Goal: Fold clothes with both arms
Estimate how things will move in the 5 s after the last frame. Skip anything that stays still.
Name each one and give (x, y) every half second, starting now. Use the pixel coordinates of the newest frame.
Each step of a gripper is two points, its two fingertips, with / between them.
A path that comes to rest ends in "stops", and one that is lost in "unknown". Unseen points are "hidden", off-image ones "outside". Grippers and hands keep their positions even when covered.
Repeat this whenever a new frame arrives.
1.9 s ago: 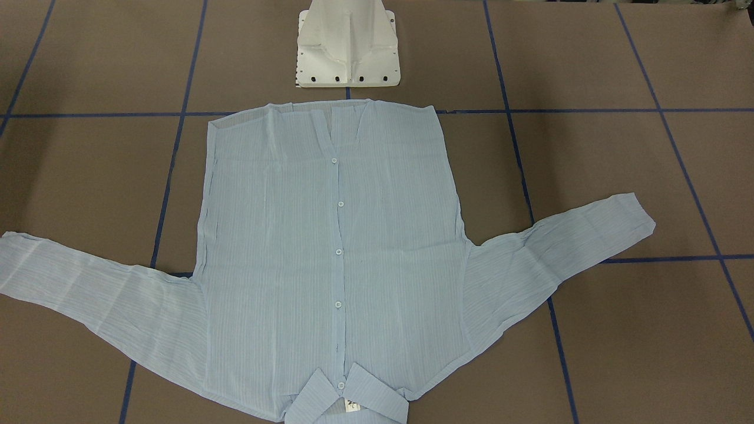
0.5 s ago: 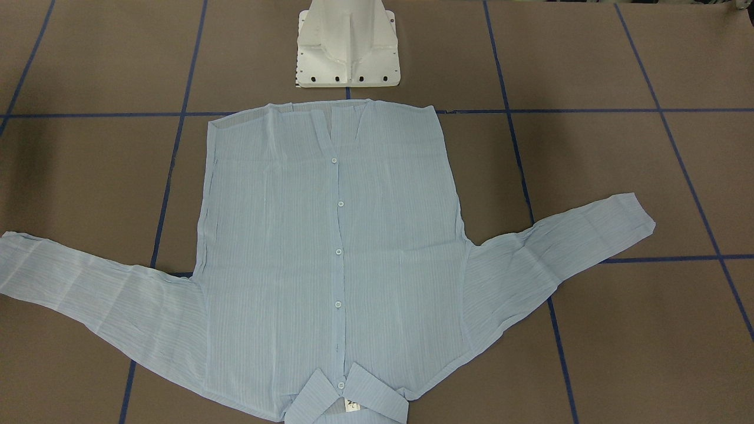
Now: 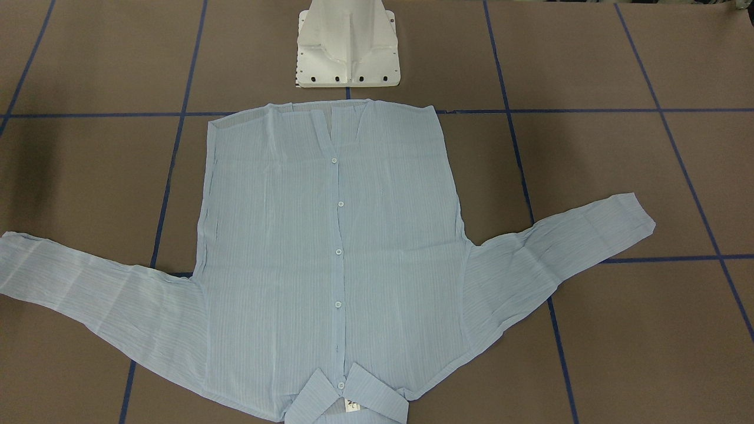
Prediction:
robot's right gripper: outside outside (4, 243)/outside (13, 237)/outside (20, 238)/outside (24, 239)/outside (16, 239)/outside (17, 239)/outside (10, 241)/outside (1, 243)/outside outside

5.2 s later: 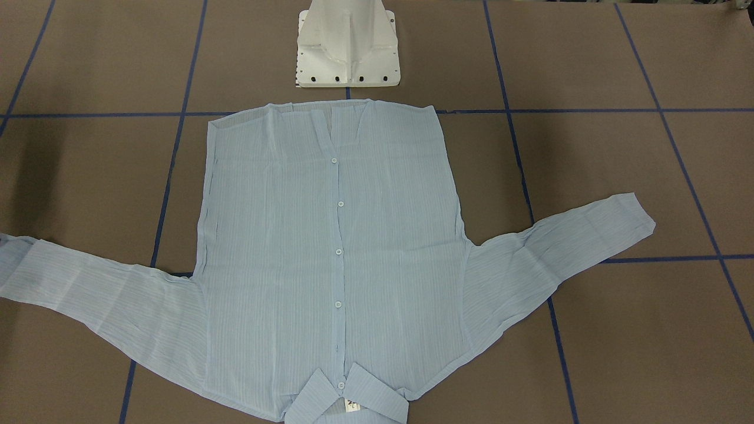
light blue button-up shirt: (330, 259) (334, 258) (339, 258) (347, 256) (355, 255) (363, 253) stops
robot's left gripper: outside outside outside outside outside outside outside outside (742, 214)/(705, 213) (682, 199)/(650, 201) (650, 196)/(624, 199)
robot's right gripper: outside (21, 235)/(21, 235) (128, 236)/(128, 236) (270, 224)/(270, 224) (351, 234)/(351, 234) (399, 245)/(399, 245) (435, 225)/(423, 232) (440, 217)/(400, 233) (352, 212)/(305, 225) (265, 193)/(213, 204) (238, 183)/(185, 193)

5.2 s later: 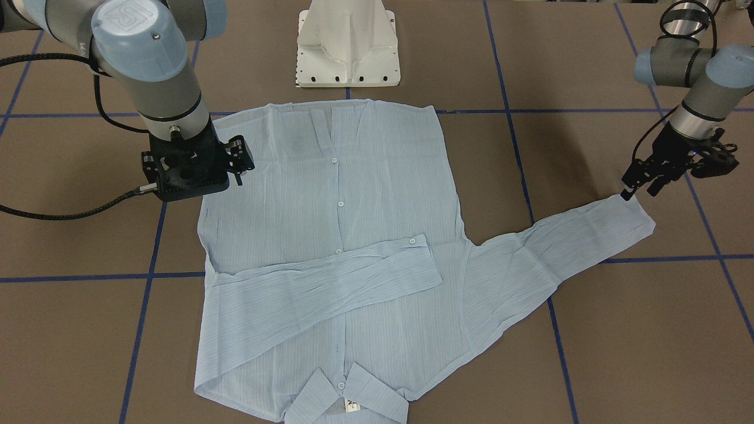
light blue button-up shirt: (363, 253) (363, 253) (363, 253) (363, 253) (363, 253) (363, 253) (363, 253) (362, 253) (354, 254) (346, 255) (340, 256)
robot's left gripper: (648, 195)/(624, 199) (643, 196)/(624, 199) (640, 196)/(623, 199) (638, 196)/(622, 198) (637, 196)/(622, 198) (634, 197)/(624, 198) (627, 197)/(626, 197) (617, 183)/(617, 183) (582, 190)/(581, 191) (516, 207)/(516, 207) (395, 234)/(394, 234)
robot's right gripper: (236, 183)/(183, 193) (235, 184)/(182, 195) (235, 184)/(182, 194) (235, 184)/(182, 194) (235, 184)/(182, 194) (235, 184)/(182, 194) (229, 182)/(176, 192) (215, 177)/(161, 187) (186, 167)/(132, 177) (158, 156)/(103, 165) (148, 158)/(92, 167)

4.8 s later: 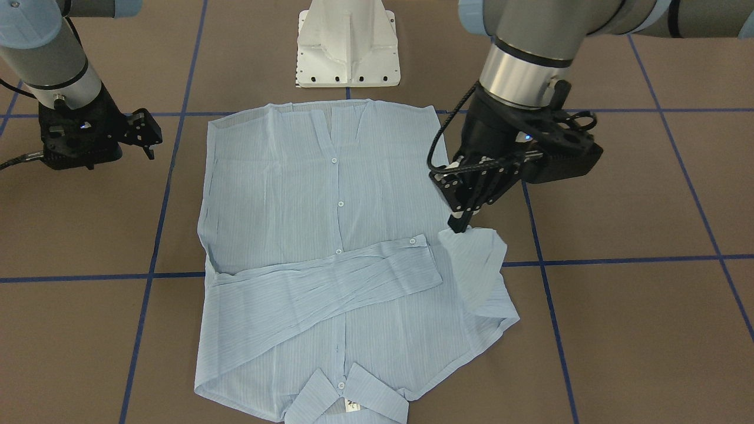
robot's left gripper: (458, 228)/(458, 228) (341, 229)/(340, 229) (315, 235)/(315, 236) (282, 228)/(282, 228) (291, 225)/(261, 221) (303, 226)/(259, 218) (307, 246)/(263, 236) (311, 256)/(269, 245) (293, 254)/(252, 240) (273, 253)/(231, 238) (267, 255)/(223, 240)
robot's right gripper: (150, 156)/(95, 165) (147, 160)/(91, 168) (149, 166)/(94, 174) (152, 178)/(97, 187) (154, 178)/(100, 187) (156, 178)/(102, 187) (156, 177)/(102, 187) (156, 177)/(102, 187) (154, 178)/(100, 188) stops

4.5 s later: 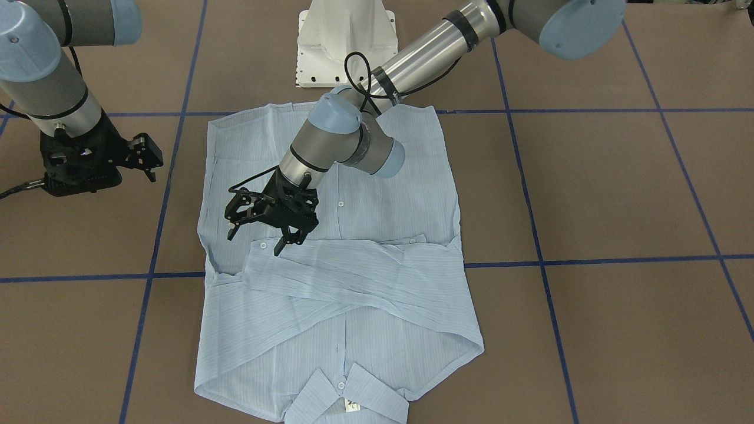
robot's left gripper: (273, 253)/(231, 238) (267, 255)/(224, 240) (342, 228)/(300, 217) (436, 173)/(394, 162) (472, 145)/(430, 133) stops
robot's right gripper: (151, 179)/(97, 189) (150, 177)/(94, 186) (181, 156)/(129, 165) (230, 139)/(188, 146) (225, 132)/(186, 137) (228, 133)/(194, 137) (225, 132)/(205, 134) stops

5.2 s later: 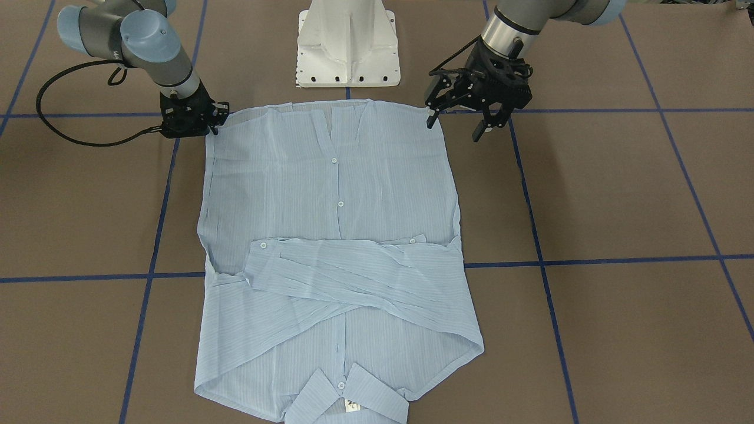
robot's left gripper: (472, 141)/(430, 128) (472, 141)/(430, 129) (484, 140)/(444, 132) (459, 112)/(424, 111) (450, 91)/(421, 96) (442, 92)/(417, 96) (441, 100)/(420, 104) (439, 107)/(421, 111) (438, 110)/(421, 114) stops

